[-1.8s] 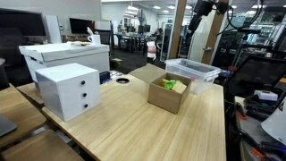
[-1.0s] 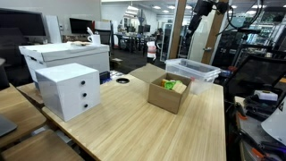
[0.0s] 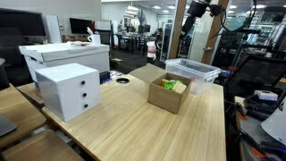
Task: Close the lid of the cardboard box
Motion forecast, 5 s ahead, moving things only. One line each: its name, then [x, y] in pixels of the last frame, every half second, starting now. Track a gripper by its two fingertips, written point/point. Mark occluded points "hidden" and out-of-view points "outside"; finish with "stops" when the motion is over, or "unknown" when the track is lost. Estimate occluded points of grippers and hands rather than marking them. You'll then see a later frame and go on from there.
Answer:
gripper: [183, 38]/[181, 39] [173, 39]/[169, 41] [162, 41]/[157, 44] [151, 44]/[145, 47] [142, 50]/[136, 53] [136, 54]/[129, 58] [129, 59]/[125, 62] [128, 65]/[126, 65] [129, 68]/[129, 68] [132, 70]/[132, 70] [136, 70]/[136, 70]

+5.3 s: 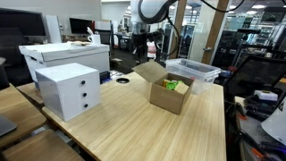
brown cardboard box: [166, 88] [167, 87] [169, 86] [170, 87] [171, 88] [171, 88] [171, 88] [171, 88] [171, 90] stops
gripper: [139, 66]/[139, 66] [145, 57]/[145, 57] [155, 56]/[155, 56] [165, 59]/[165, 60] [164, 66]/[164, 66] [160, 67]/[159, 67] [157, 67]/[157, 67] [160, 65]/[160, 65] [166, 62]/[166, 62] [172, 66]/[172, 66] [175, 69]/[175, 69]

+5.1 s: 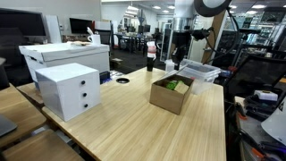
gripper: [176, 70]/[176, 70] [179, 75]/[179, 75] [182, 79]/[182, 80] [181, 80]/[181, 81] [178, 81]/[178, 81] [178, 81]/[178, 81] [178, 82]/[178, 82] stops

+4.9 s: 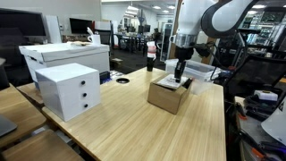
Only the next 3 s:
gripper: [178, 81]/[177, 83] [178, 80]/[176, 84] [176, 76]/[172, 82] [173, 76]/[170, 80] [168, 70]/[165, 74] [170, 59]/[164, 64] [174, 49]/[167, 53]

